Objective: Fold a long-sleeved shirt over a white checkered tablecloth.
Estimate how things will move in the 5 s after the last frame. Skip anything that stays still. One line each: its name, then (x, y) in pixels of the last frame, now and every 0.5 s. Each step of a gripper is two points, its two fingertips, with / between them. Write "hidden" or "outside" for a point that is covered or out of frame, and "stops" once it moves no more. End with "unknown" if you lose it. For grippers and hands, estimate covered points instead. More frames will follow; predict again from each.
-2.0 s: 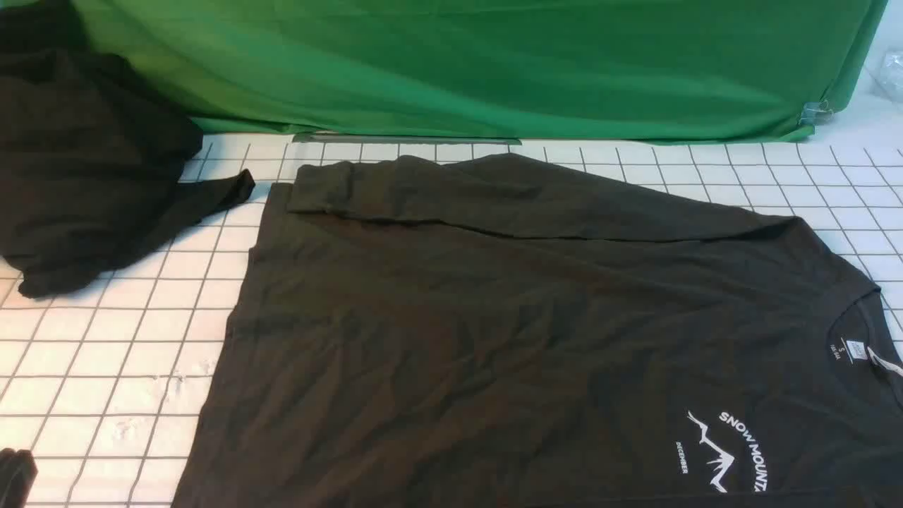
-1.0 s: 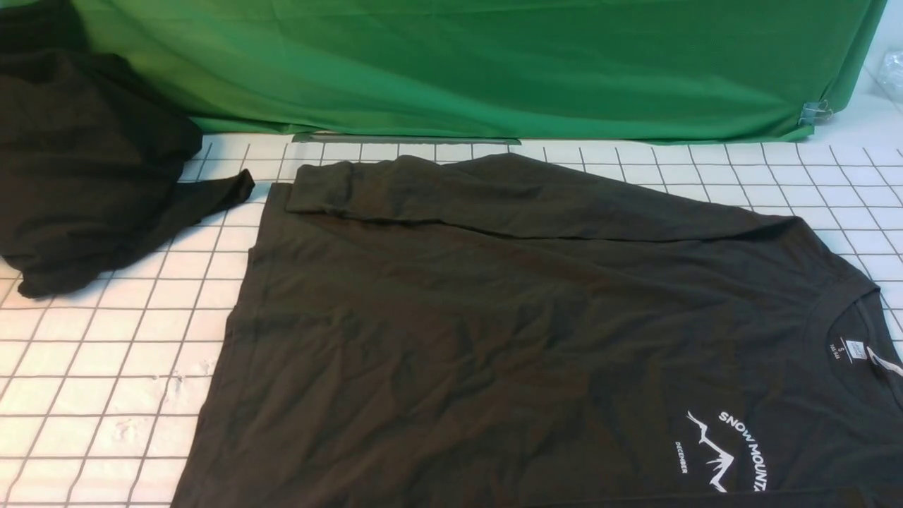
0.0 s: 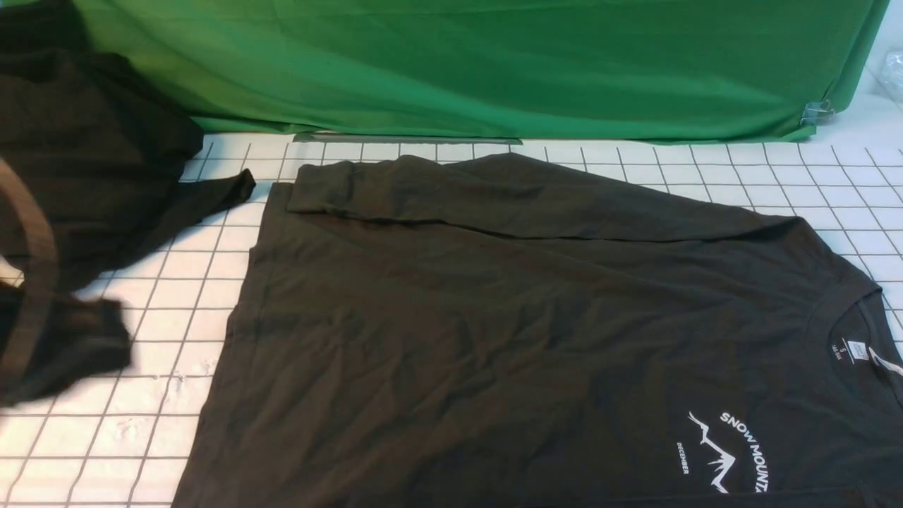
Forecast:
robot's left gripper: (125, 360)/(128, 360) (267, 494)/(270, 494) outside outside outside outside (237, 303)/(238, 304) (247, 301)/(249, 301) (222, 259)/(260, 276) (256, 157)/(300, 151) (287, 199)/(324, 193)
robot's right gripper: outside outside (835, 427)/(836, 427) (831, 410)/(833, 409) (829, 409)/(834, 407) (827, 398)/(832, 396) (818, 390)/(824, 389) (816, 390)/(823, 389) (815, 390)/(824, 388) (814, 396)/(824, 394) (814, 404)/(826, 401)

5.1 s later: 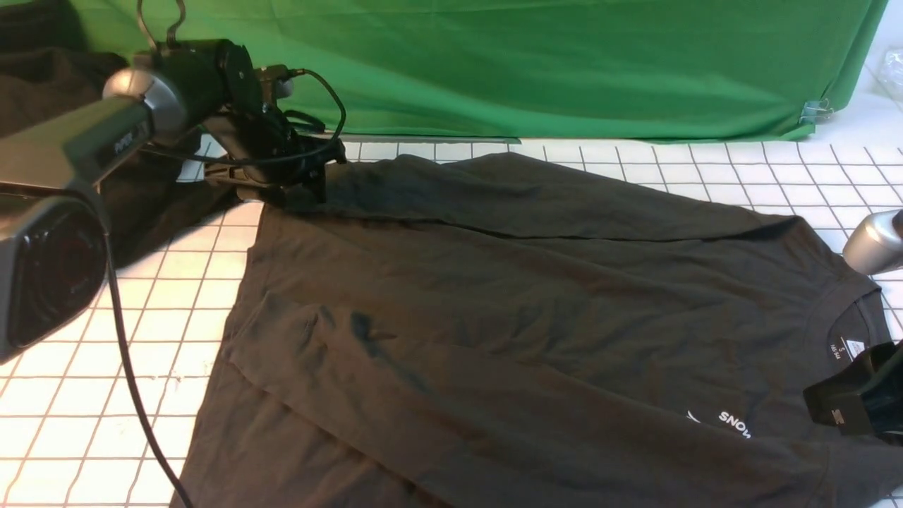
black long-sleeved shirt: (536, 353) (535, 351) (535, 356) (533, 365) (533, 367) (533, 367) (524, 368) (515, 369) (508, 370) (506, 367) (496, 355)
robot's left gripper: (289, 198)/(323, 192) (300, 160)/(301, 159) (283, 143)/(284, 143) (234, 288)/(235, 288) (197, 402)/(244, 399) outside outside outside outside outside (67, 498)/(69, 498)
robot's right gripper: (814, 404)/(826, 402) (814, 405)/(827, 402) (810, 349)/(824, 346) (810, 340)/(824, 337) (810, 340)/(824, 337) (810, 346)/(825, 343) (809, 369)/(825, 365) outside outside outside outside

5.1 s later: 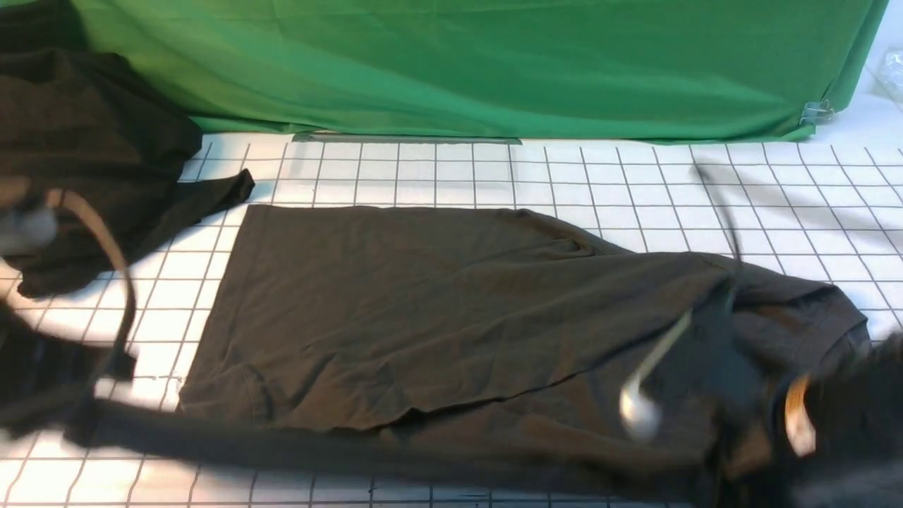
black long-sleeved shirt: (494, 353) (507, 307) (516, 281) stops
robot's left gripper: (73, 426)/(74, 426) (184, 192)/(185, 191) (223, 177)/(225, 177) (180, 157)/(215, 145) (408, 219)/(408, 219) (442, 240)/(442, 240) (401, 154)/(401, 154) (373, 215)/(373, 215) (331, 341)/(331, 341) stops
robot's right gripper: (703, 500)/(706, 497) (667, 246)/(670, 244) (605, 219)/(613, 214) (605, 164)/(643, 144) (649, 156)/(650, 156) (645, 160)/(646, 159) (665, 189)/(669, 187) (848, 263)/(875, 261) (848, 297)/(898, 308) (871, 291)/(874, 291) (852, 290)/outside

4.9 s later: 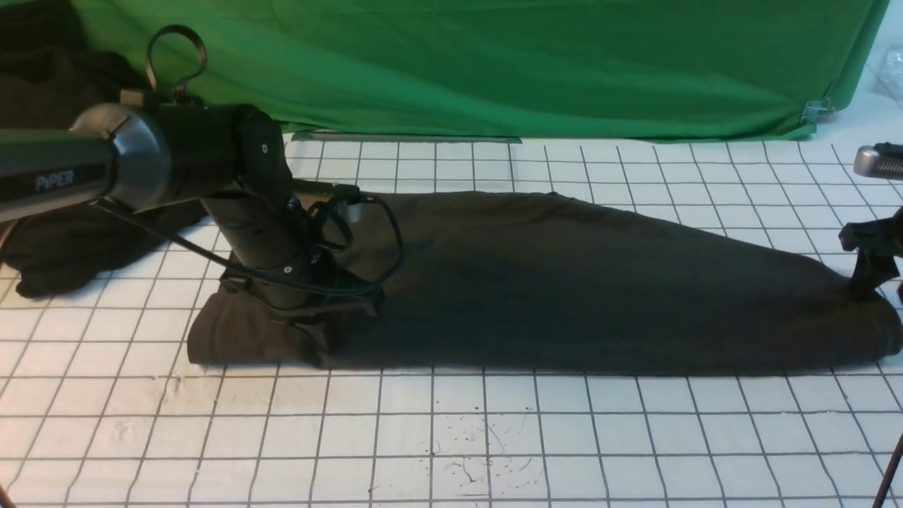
black long-sleeved shirt: (516, 286) (517, 286) (519, 285) (514, 284) (508, 284) (476, 289) (469, 290) stops
robot's left gripper: (333, 343)/(333, 343) (323, 267)/(323, 267) (262, 213)/(262, 213) (211, 201)/(211, 201) (239, 204)/(240, 204) (243, 199)/(243, 199) (245, 193)/(245, 193) (335, 221)/(335, 221) (354, 324)/(354, 324) (340, 320)/(340, 320) (188, 71)/(189, 71)
robot's right gripper: (856, 294)/(900, 300) (826, 314)/(898, 326) (858, 328)/(862, 328) outside (583, 142)/(586, 142) (362, 227)/(364, 228) (280, 235)/(335, 239) (573, 178)/(575, 178) (596, 309)/(597, 309) (640, 313)/(641, 313) outside

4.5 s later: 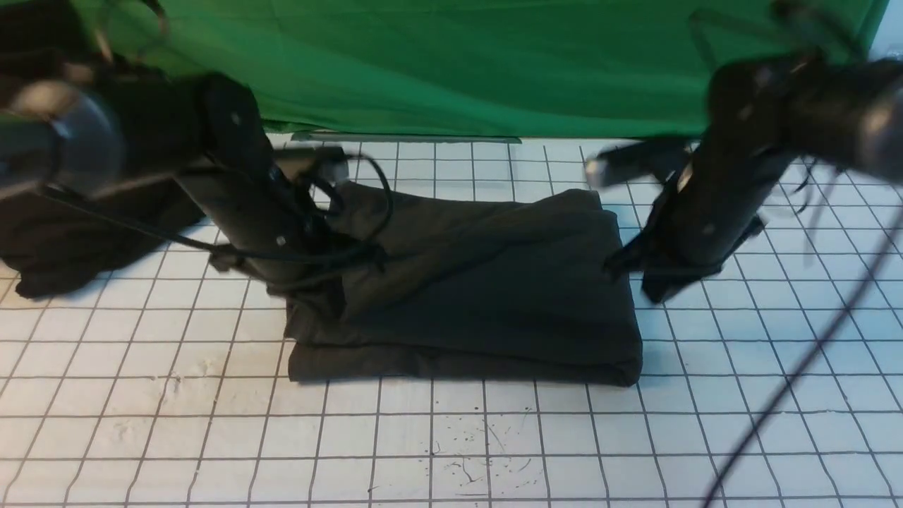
robot's left gripper: (338, 307)/(338, 307) (173, 75)/(173, 75) (34, 344)/(34, 344) (21, 355)/(21, 355) (5, 340)/(5, 341) (12, 431)/(12, 431) (34, 465)/(34, 465) stops
robot's right gripper: (649, 295)/(649, 295) outside outside outside outside outside outside outside outside outside outside

